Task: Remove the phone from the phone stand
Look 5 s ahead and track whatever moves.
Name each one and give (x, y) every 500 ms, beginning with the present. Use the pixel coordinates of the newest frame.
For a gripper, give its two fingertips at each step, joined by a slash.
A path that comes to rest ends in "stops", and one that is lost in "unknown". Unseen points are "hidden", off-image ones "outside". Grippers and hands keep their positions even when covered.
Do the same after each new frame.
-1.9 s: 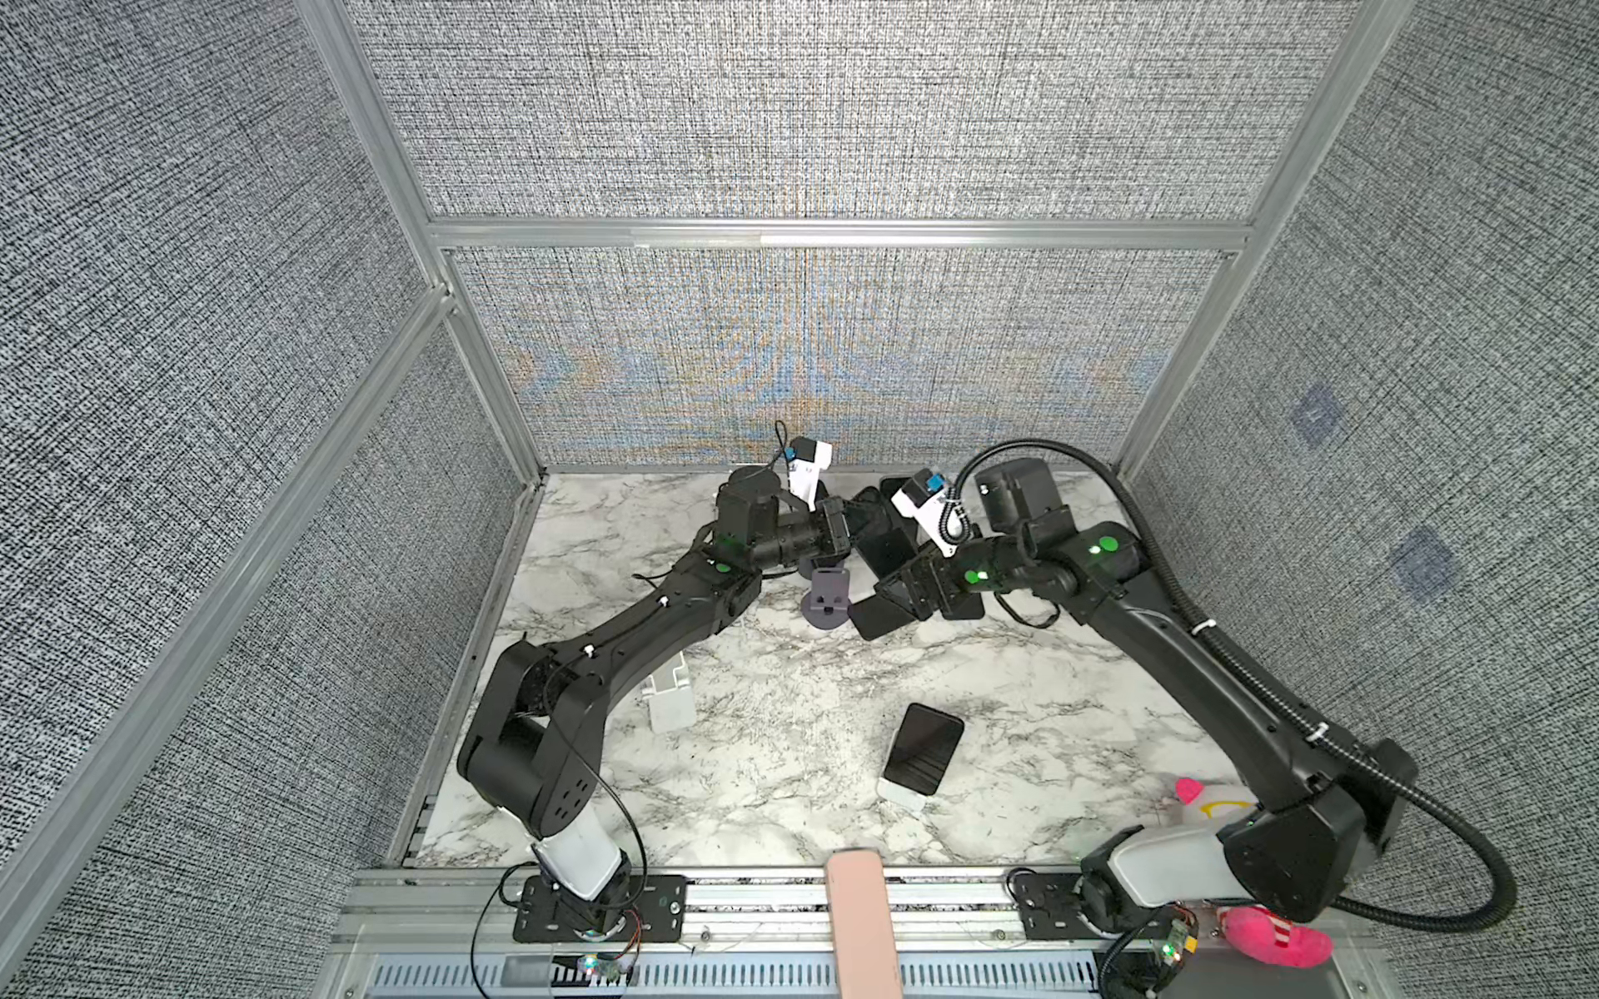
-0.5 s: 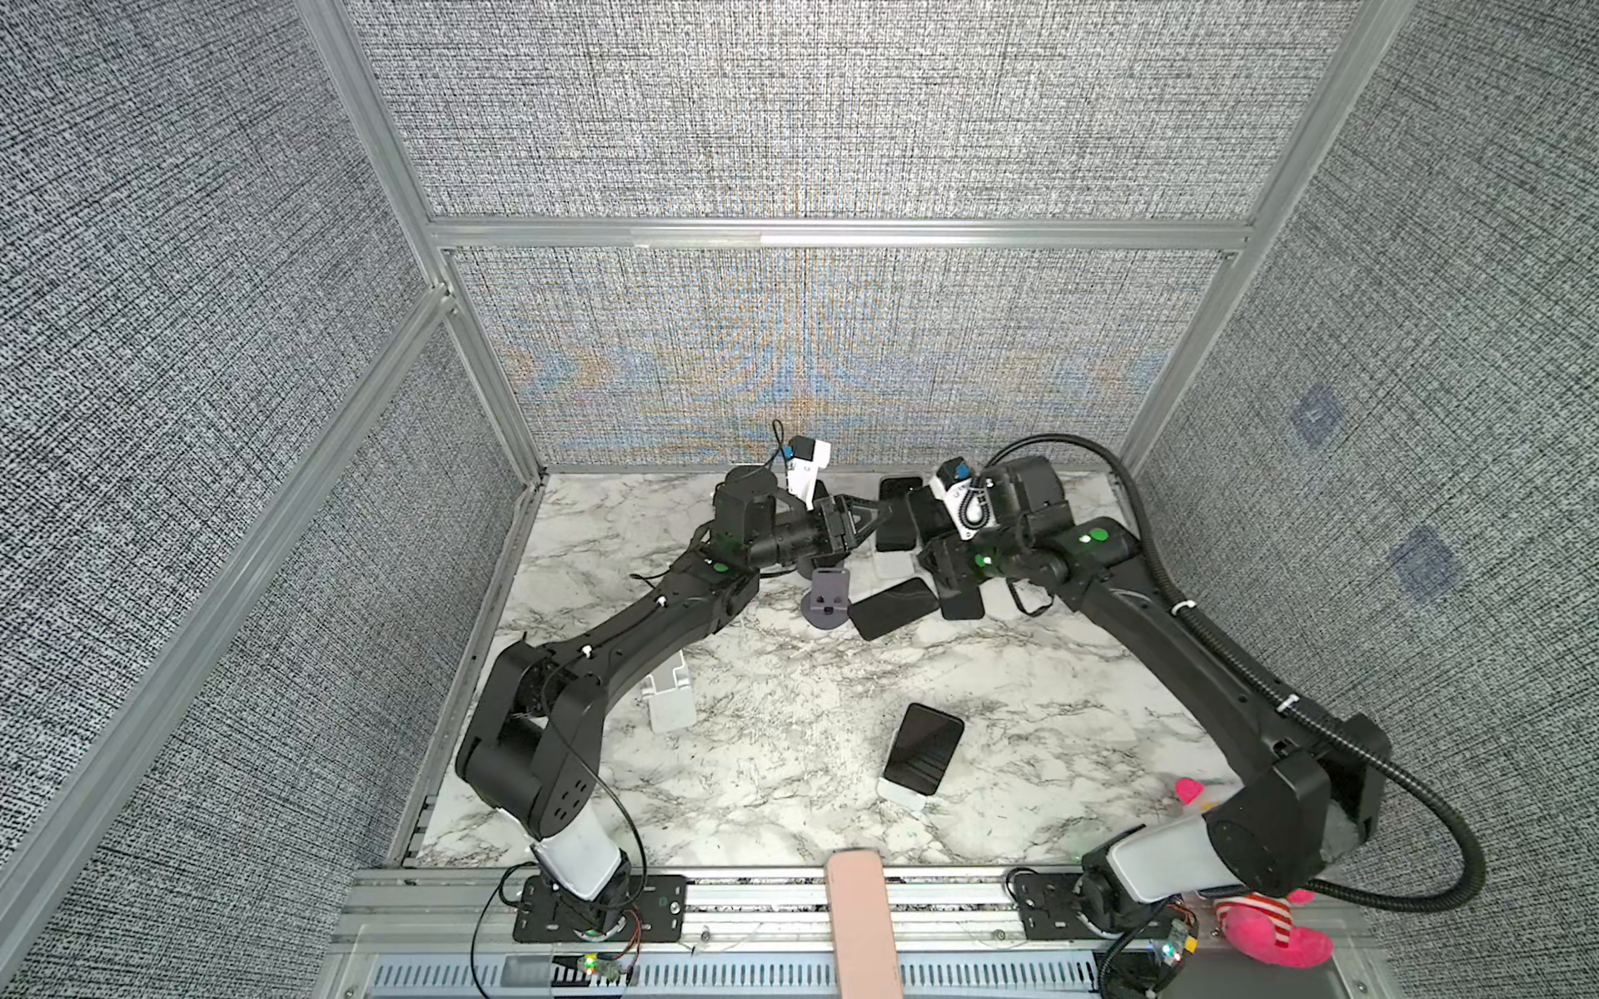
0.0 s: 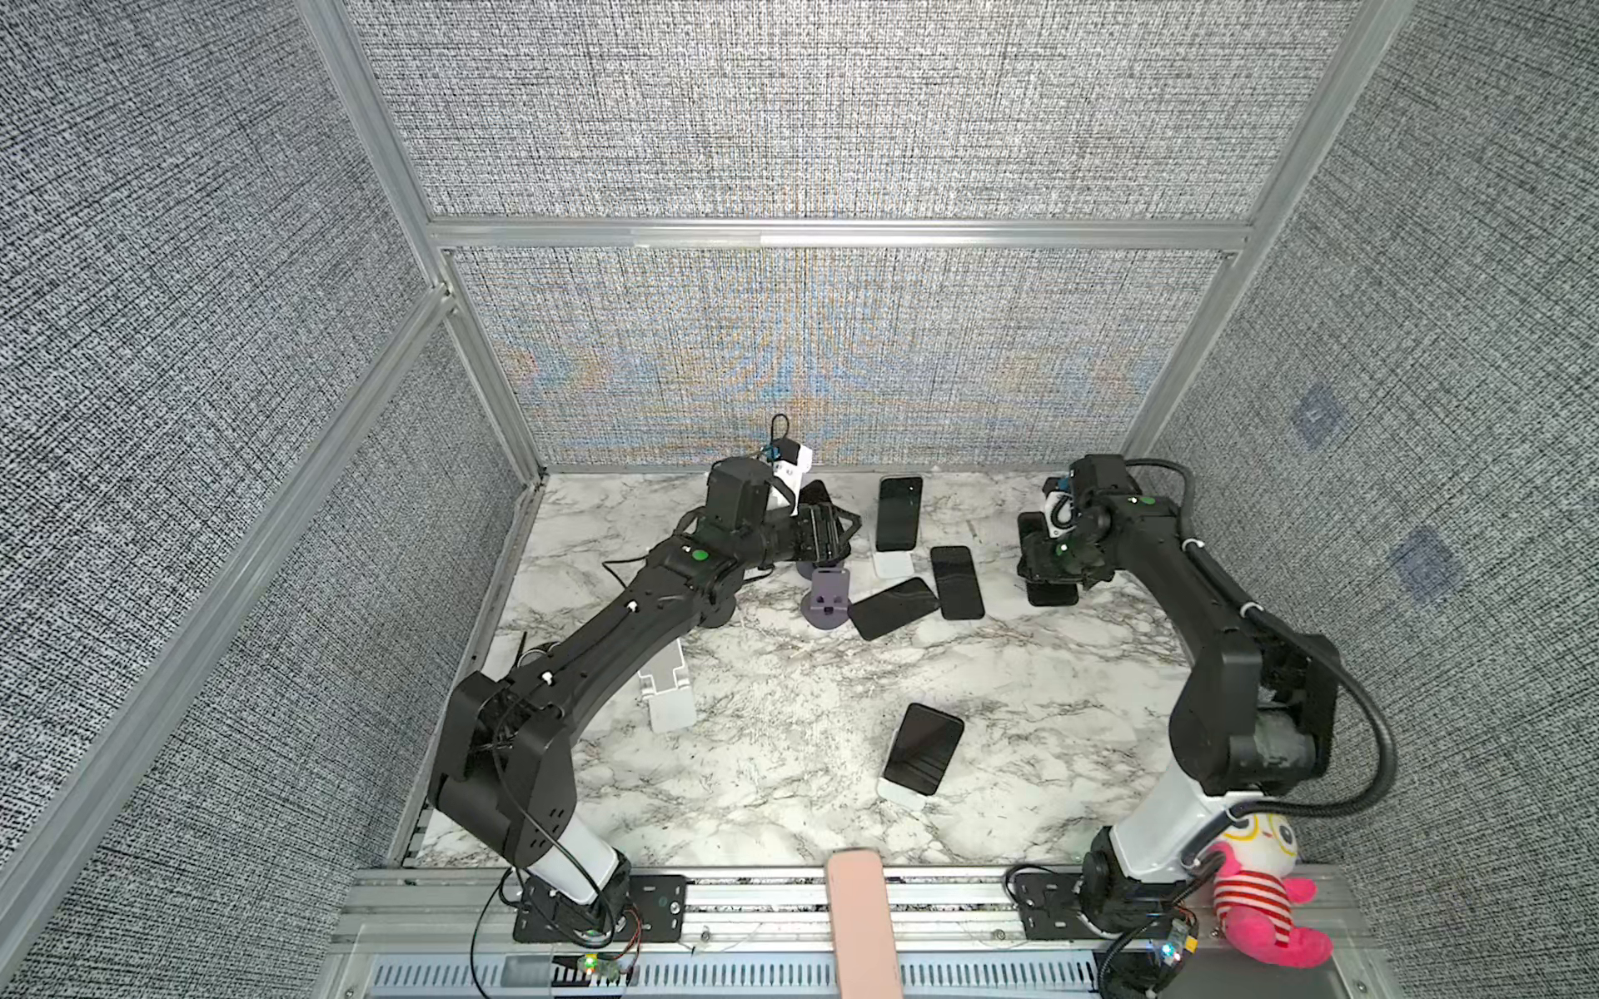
black phone: (1044, 559) (1024, 559) (1016, 564) (1007, 569) stops
black phone: (922, 747) (922, 747) (922, 747) (922, 747) (922, 747) (922, 747) (922, 747) (922, 747) (920, 743) (931, 734) (948, 666)
robot's left gripper: (829, 522)/(859, 521) (802, 547)/(839, 550) (792, 557)/(833, 561) (788, 567)/(834, 575) (792, 573)/(841, 586) (866, 615)/(896, 646) (894, 668)/(905, 713) (912, 686)/(921, 725) (923, 705)/(927, 719) (926, 710)/(926, 711) (937, 632)/(939, 634)
robot's right gripper: (1022, 570)/(1054, 570) (1005, 571)/(1032, 571) (988, 581)/(1014, 581) (986, 584)/(1016, 582) (979, 586)/(1017, 585) (1025, 585)/(1067, 592) (1021, 600)/(1061, 609) (1030, 593)/(1070, 602) (1040, 595)/(1084, 604) (1037, 596)/(1081, 604) (995, 618)/(1040, 611)

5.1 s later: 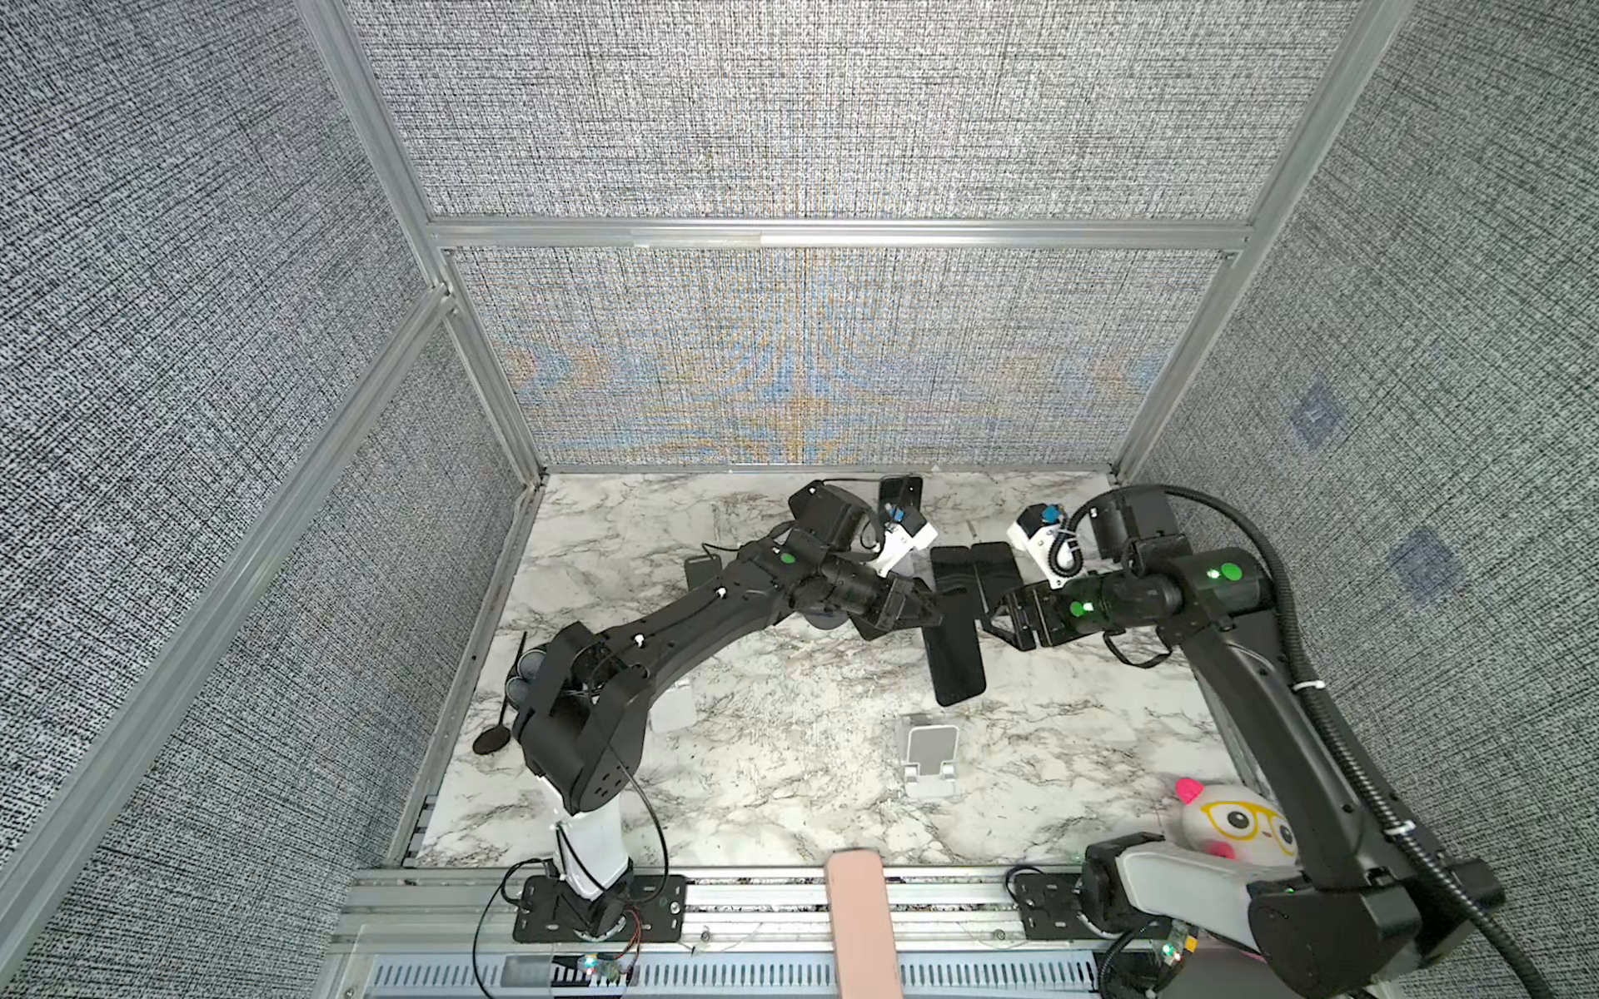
black phone: (952, 649) (962, 637) (956, 620) (971, 607) (992, 594) (1052, 556) (1053, 556) (1046, 566) stops
white folding phone stand: (929, 759) (929, 759) (929, 759) (929, 759) (929, 759) (929, 759) (929, 759) (929, 759) (928, 754) (891, 730) (827, 697)
robot's left gripper: (937, 618)/(939, 619) (938, 599)/(941, 599) (931, 590)/(934, 589) (931, 584)/(934, 583) (917, 576)/(929, 573) (902, 642)/(925, 660) (925, 688)/(949, 720) (931, 714)/(949, 738) (943, 719)/(945, 721) (929, 703)/(930, 704) (819, 655)/(820, 656)
robot's right gripper: (985, 624)/(1029, 611) (937, 640)/(981, 614) (923, 623)/(962, 605) (927, 615)/(959, 600) (962, 595)/(995, 586) (1037, 549)/(1070, 549) (1030, 558)/(1060, 556) (1025, 567)/(1054, 566) (1027, 561)/(1062, 562) (1039, 541)/(1077, 545) (914, 593)/(928, 592)

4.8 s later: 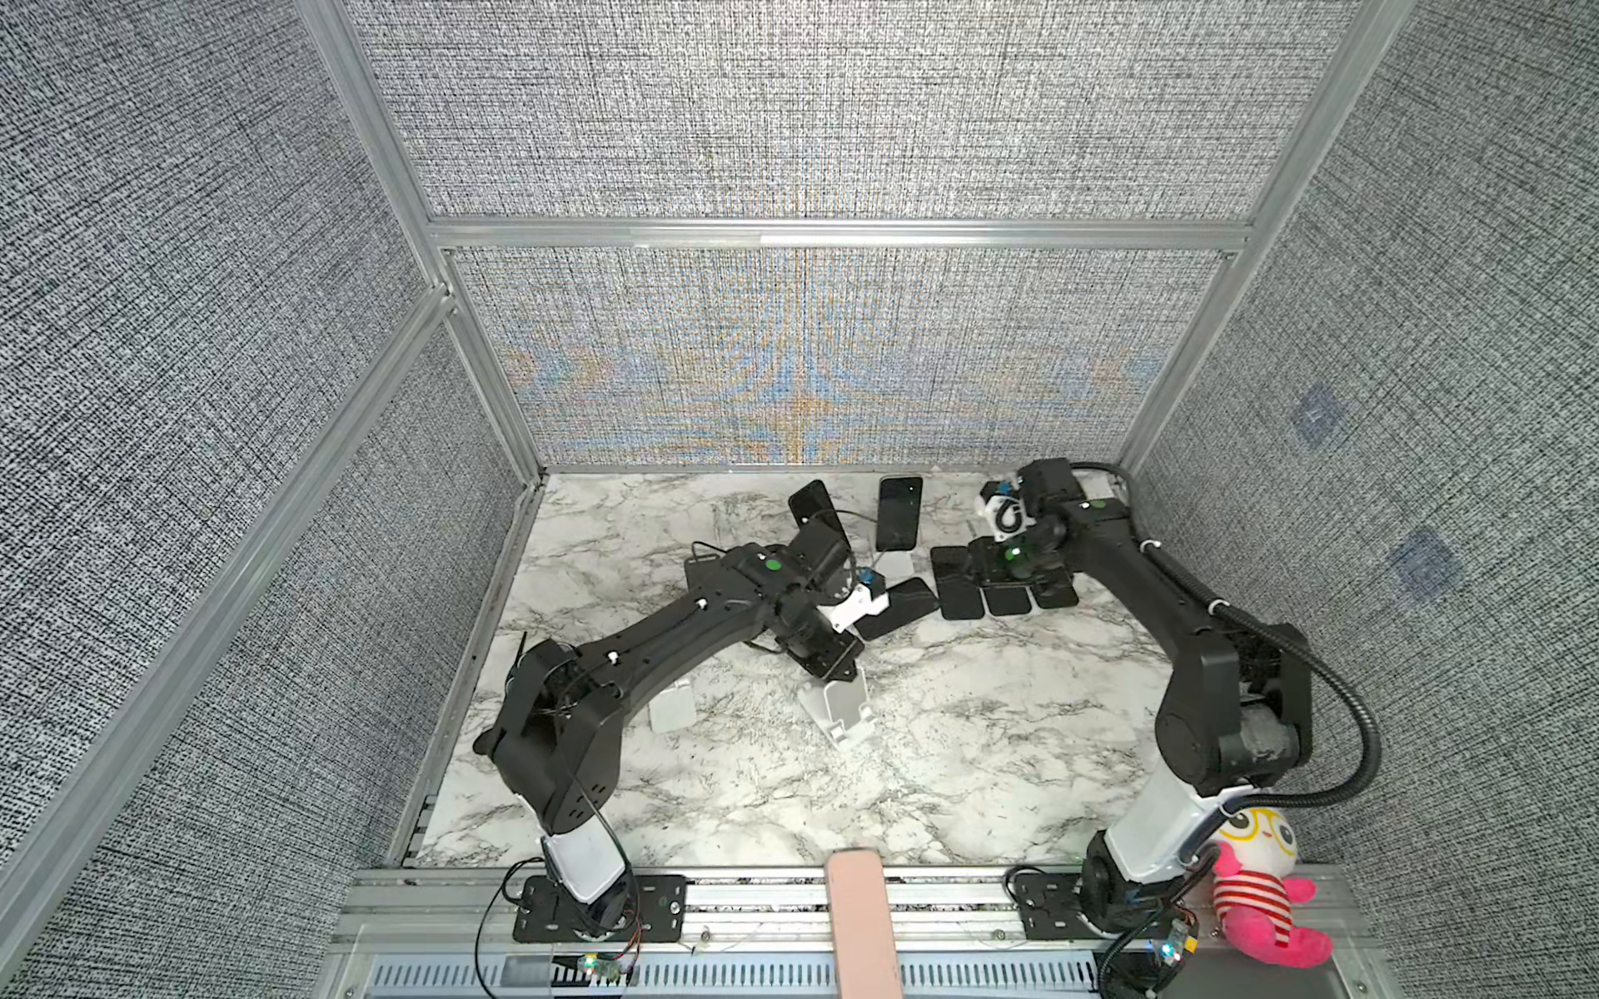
white folding phone stand: (837, 704) (812, 685) (787, 666) (762, 647) stops
black phone: (892, 607) (892, 610) (892, 614) (892, 617) (905, 624) (919, 631) (930, 638) (935, 644) (940, 647) (955, 661) (964, 669)
robot's left gripper: (853, 677)/(854, 678) (782, 631)/(783, 632) (764, 616)/(782, 619) (756, 602)/(787, 608) (754, 594)/(785, 600) (752, 591)/(783, 599) (753, 590)/(783, 597) (756, 589)/(786, 597) stops
robot's right gripper: (961, 575)/(988, 574) (875, 594)/(878, 594) (860, 594)/(861, 594) (861, 606)/(863, 606) (893, 658)/(925, 654) (916, 652)/(963, 633) (911, 655)/(951, 639) (932, 677)/(966, 667) (917, 651)/(955, 641) (949, 677)/(975, 672) (937, 671)/(983, 664)

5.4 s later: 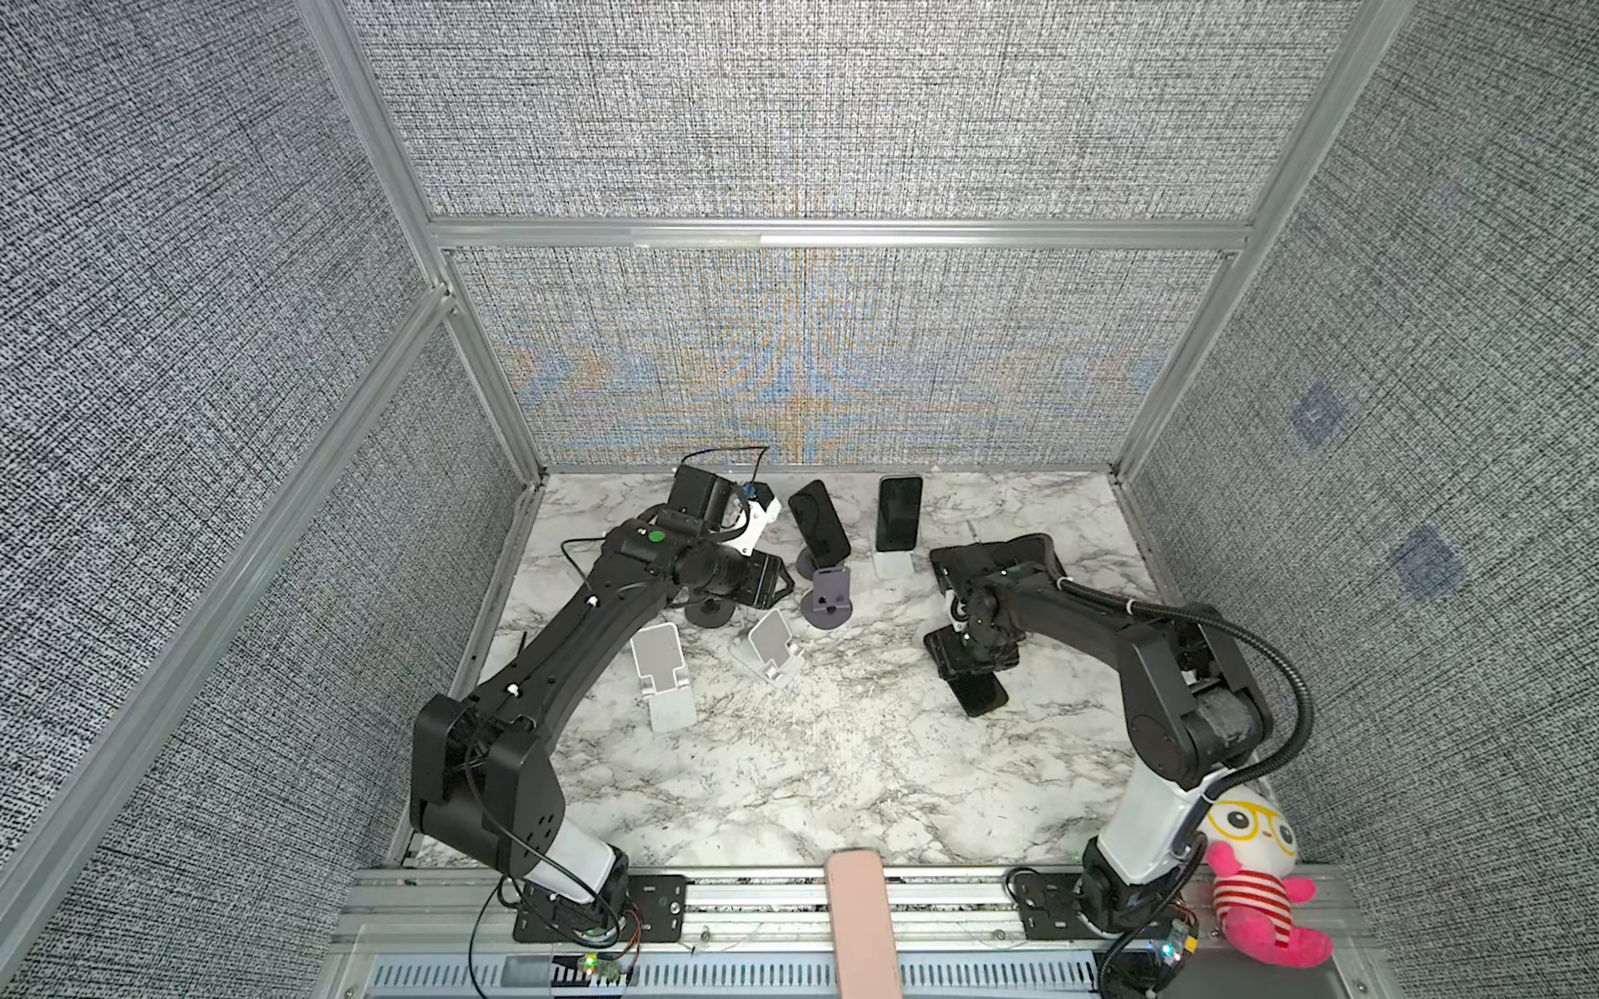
black phone: (819, 522) (819, 522) (819, 522) (819, 522) (819, 522) (818, 519) (817, 517) (822, 509) (846, 554) stops
robot's left gripper: (762, 579)/(792, 588) (762, 580)/(792, 588) (767, 572)/(797, 582) (769, 499)/(803, 506) (782, 491)/(807, 493) (793, 502)/(805, 502) (799, 497)/(801, 497) (795, 470)/(798, 470) (823, 538)/(826, 537) stops
robot's right gripper: (942, 675)/(981, 668) (971, 683)/(1005, 680) (963, 663)/(1003, 660) (968, 630)/(1015, 633) (986, 624)/(1029, 627) (991, 624)/(1032, 626) (993, 624)/(1033, 627) (963, 590)/(995, 583) (863, 576)/(901, 542) (832, 578)/(865, 550) (833, 574)/(857, 553)

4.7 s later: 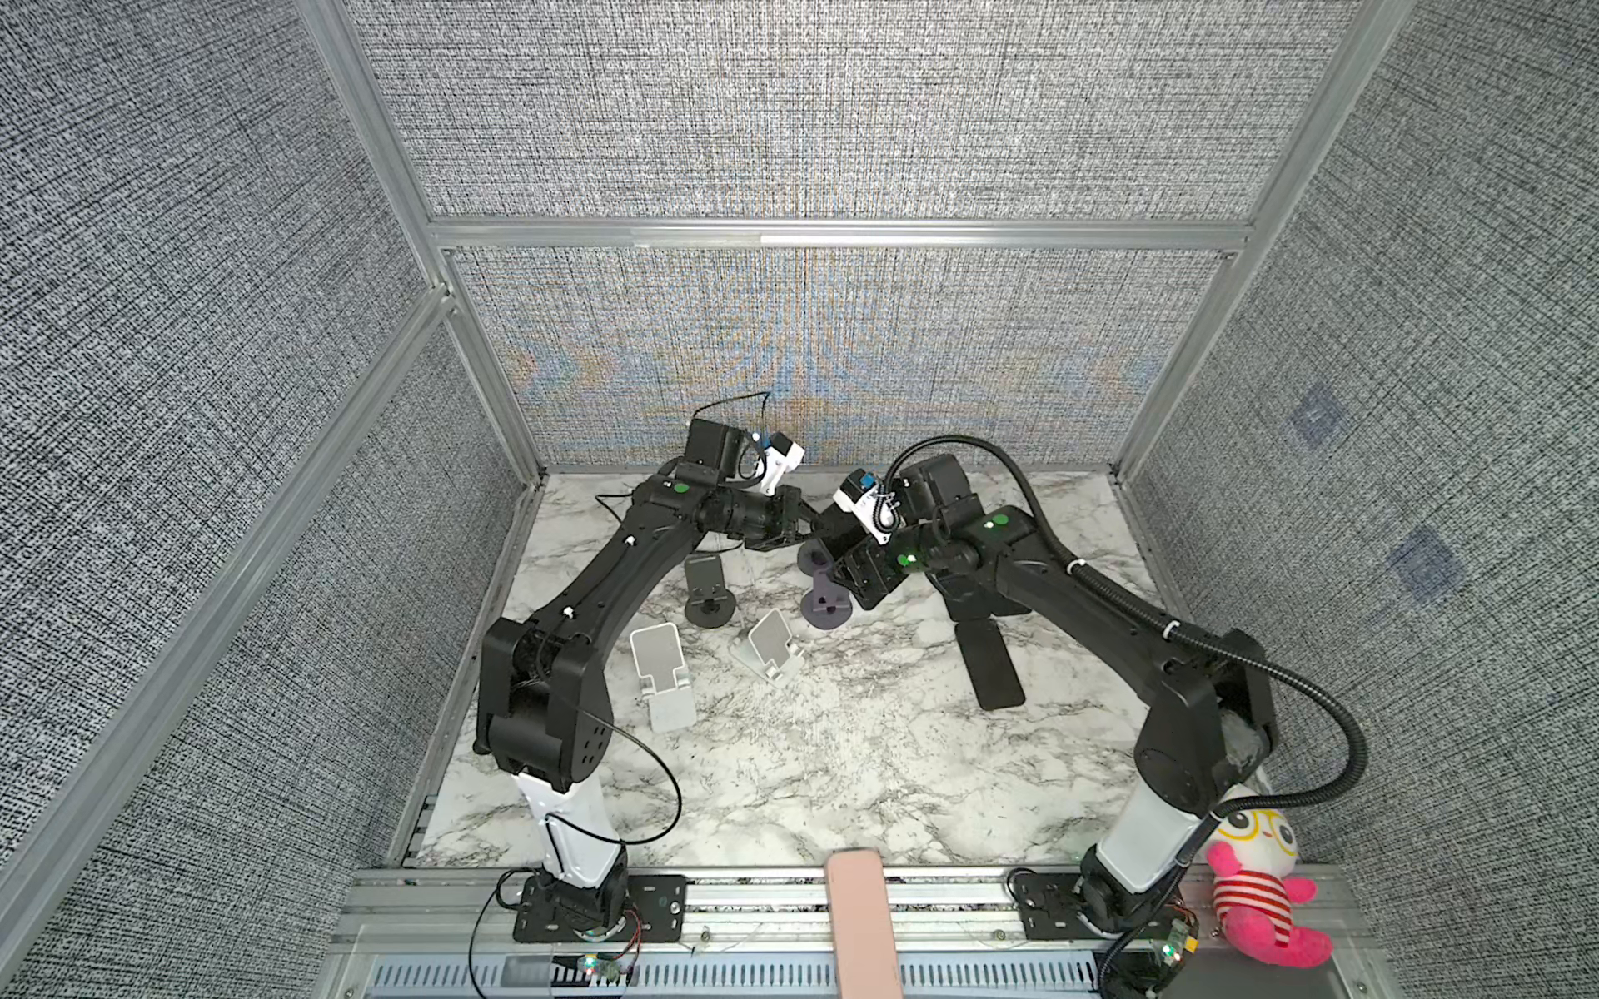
black phone: (855, 557) (855, 557) (920, 568) (983, 596) (1043, 641) (1044, 651) (1042, 654) (1039, 655) stops
robot's left gripper: (828, 530)/(831, 529) (830, 530)/(833, 529) (831, 521)/(843, 515) (821, 508)/(836, 505) (823, 510)/(839, 507) (823, 513)/(839, 510) (826, 517)/(842, 514) (827, 517)/(843, 515) (837, 510)/(853, 509) (864, 495)/(884, 498) (876, 491)/(900, 501)
robot's right gripper: (830, 575)/(861, 549) (838, 571)/(856, 555) (867, 565)/(890, 550) (995, 630)/(1023, 620) (1023, 652)/(1051, 646) (1021, 661)/(1049, 656) (1018, 665)/(1047, 661) (1010, 666)/(1054, 661) (1061, 642)/(1089, 642) (1057, 647)/(1075, 648) (1067, 631)/(1089, 634)

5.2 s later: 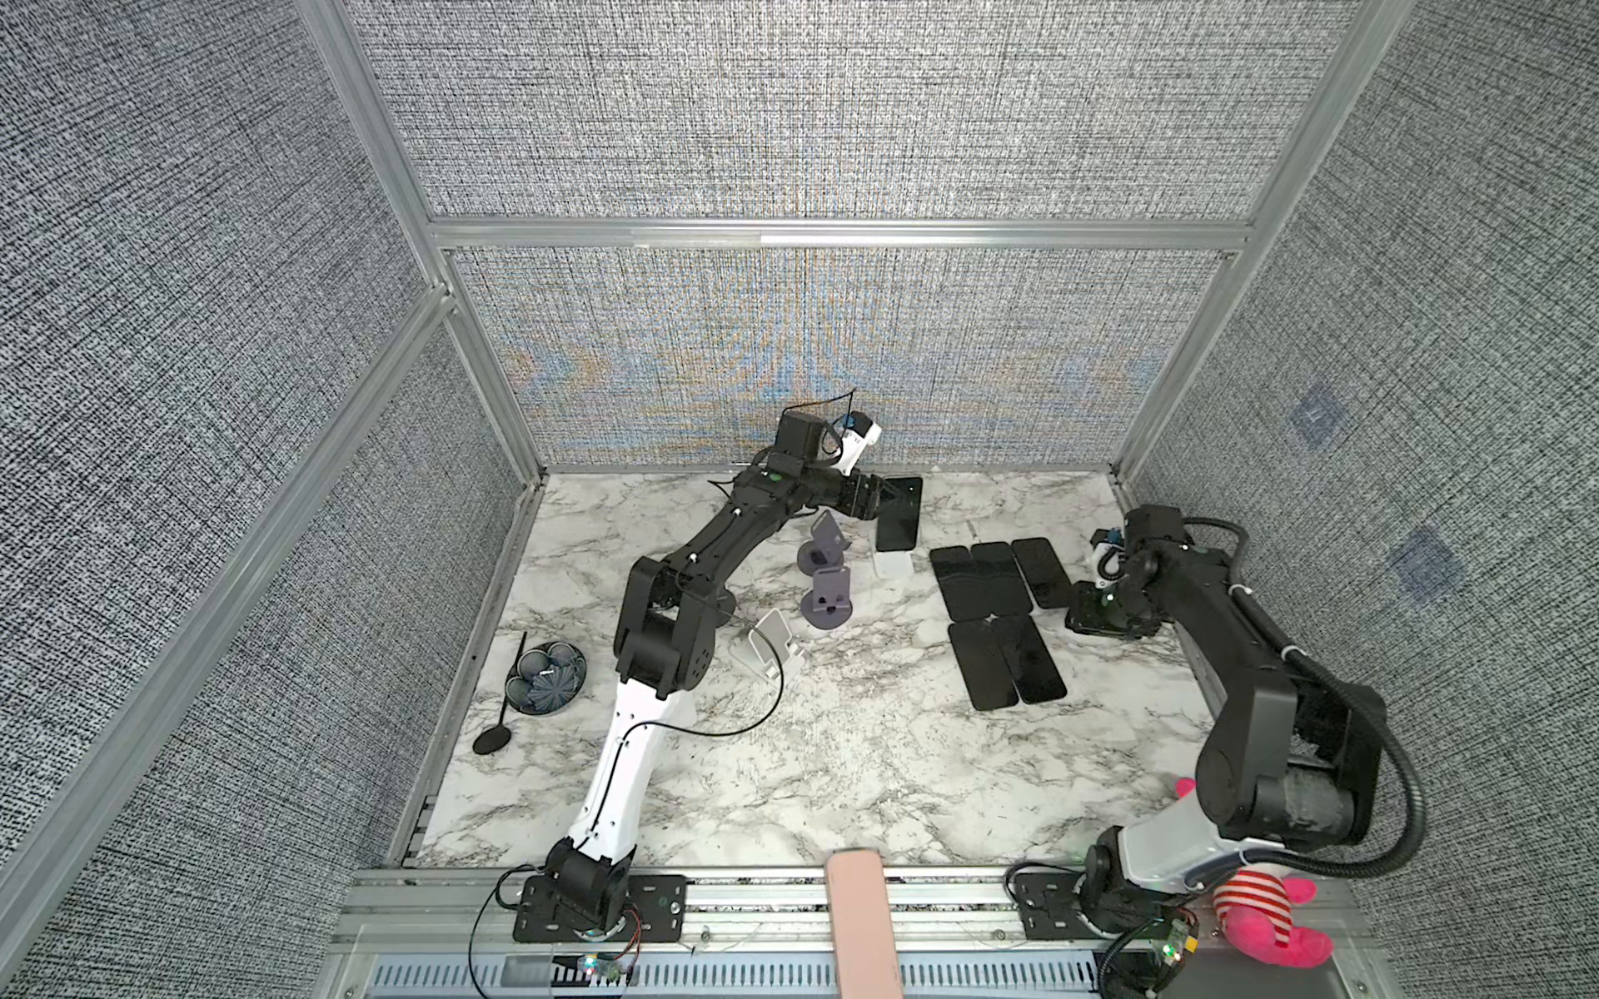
black phone: (899, 514) (900, 513) (902, 506) (892, 512) (893, 568) (899, 577) (904, 574) (904, 574) (964, 587) (1054, 618) (1077, 634)
robot's left gripper: (877, 486)/(903, 497) (886, 483)/(899, 489) (892, 484)/(894, 485) (881, 476)/(884, 476) (872, 555)/(875, 554) (878, 551)/(880, 550) (881, 547)/(883, 546) (882, 547)/(885, 545) (873, 542)/(885, 535) (855, 530)/(870, 525) (827, 551)/(844, 549)
robot's right gripper: (1067, 623)/(1094, 626) (1065, 604)/(1091, 607) (1056, 600)/(1081, 602) (998, 565)/(1029, 554) (909, 577)/(955, 554) (881, 594)/(925, 571) (875, 593)/(911, 575) (879, 590)/(907, 576) (928, 597)/(957, 584) (1042, 634)/(1075, 627) (1054, 643)/(1086, 638)

